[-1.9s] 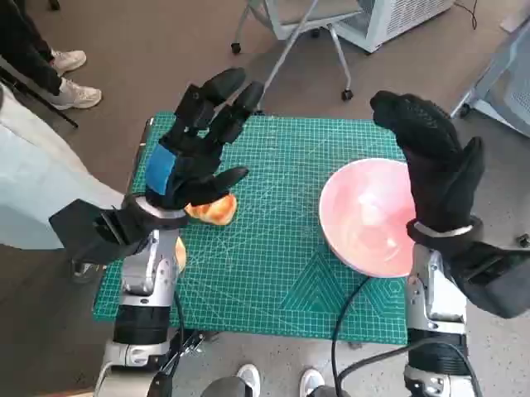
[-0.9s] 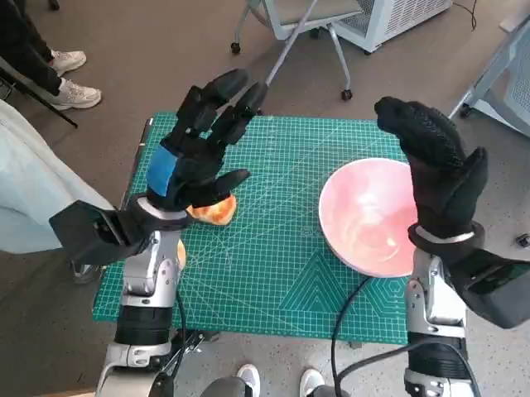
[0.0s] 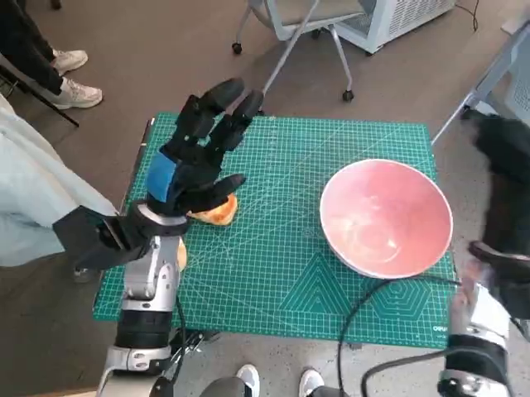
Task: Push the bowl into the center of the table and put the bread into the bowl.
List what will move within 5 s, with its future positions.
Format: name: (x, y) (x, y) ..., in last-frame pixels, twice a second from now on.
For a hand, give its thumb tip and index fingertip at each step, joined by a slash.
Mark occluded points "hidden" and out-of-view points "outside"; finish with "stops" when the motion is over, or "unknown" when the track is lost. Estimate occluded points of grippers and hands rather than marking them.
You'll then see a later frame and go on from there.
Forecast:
pink bowl: (384, 218) (384, 218) (384, 218) (378, 212) (348, 204) (322, 203) (307, 203) stops
left robot hand: (244, 178)/(261, 93) (244, 177)/(258, 95) (243, 177)/(256, 95) (238, 180)/(250, 96) (228, 183)/(238, 100) (219, 187)/(227, 103) (214, 187)/(222, 103) (214, 187)/(222, 103) (224, 186)/(231, 105) (234, 188)/(246, 103) (244, 190)/(263, 101)
right robot hand: (528, 170)/(480, 120) (528, 182)/(519, 152) (528, 194)/(489, 175) (491, 185)/(452, 171) (449, 170)/(413, 160) (426, 155)/(388, 147) (412, 148)/(374, 140) (424, 138)/(381, 129) (450, 128)/(387, 105) (454, 134)/(381, 105) (452, 144)/(372, 112)

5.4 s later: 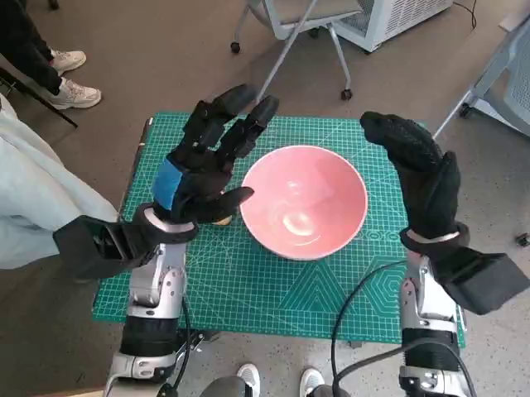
long striped bread roll: (207, 202) (207, 202) (207, 202) (207, 202) (207, 202) (207, 202) (207, 202) (206, 201) (201, 196) (196, 192) (232, 188)
left robot hand: (253, 191)/(276, 99) (240, 203)/(252, 112) (166, 190)/(188, 105) (157, 211)/(195, 137) (166, 215)/(206, 151) (174, 220)/(218, 164) (183, 223)/(229, 177) (194, 220)/(233, 182) (189, 215)/(226, 180) (184, 211)/(219, 178) (219, 204)/(258, 174)

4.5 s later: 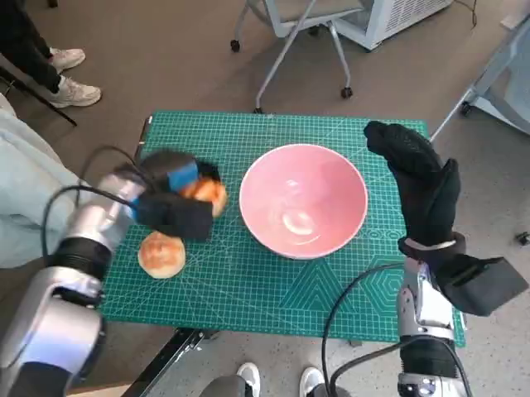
long striped bread roll: (196, 192) (232, 188) (268, 184) (304, 180) (294, 197) (285, 214) (289, 216) (299, 210) stops
left robot hand: (184, 211)/(219, 178) (219, 204)/(258, 174) (253, 197)/(297, 170) (288, 190)/(336, 165) (282, 198)/(335, 162) (275, 206)/(333, 159) (230, 217)/(286, 158) (165, 236)/(215, 166) (129, 270)/(185, 200) (138, 287)/(191, 218) (148, 296)/(200, 232)

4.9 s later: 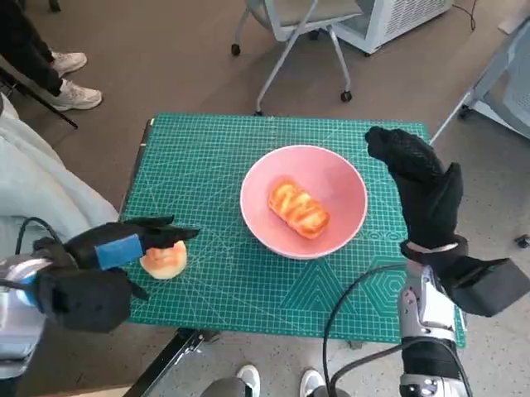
round bread bun: (164, 253) (164, 253) (163, 245) (162, 226) (161, 206) (225, 186) (296, 181) (299, 194) (308, 206) (320, 218) (325, 222)
left robot hand: (147, 298)/(200, 232) (151, 287)/(202, 236) (155, 273)/(202, 232) (160, 251)/(198, 217) (165, 230)/(195, 203) (226, 212)/(259, 187) (293, 204)/(332, 187) (290, 214)/(337, 195) (283, 213)/(330, 173) (274, 204)/(314, 131) (265, 195)/(299, 105)
right robot hand: (456, 164)/(371, 131) (456, 163)/(371, 131) (455, 163)/(371, 131) (455, 162)/(371, 130) (455, 162)/(371, 130) (455, 160)/(371, 130) (456, 158)/(371, 129) (462, 163)/(377, 130) (466, 163)/(379, 128) (467, 160)/(379, 125) (472, 152)/(378, 116)

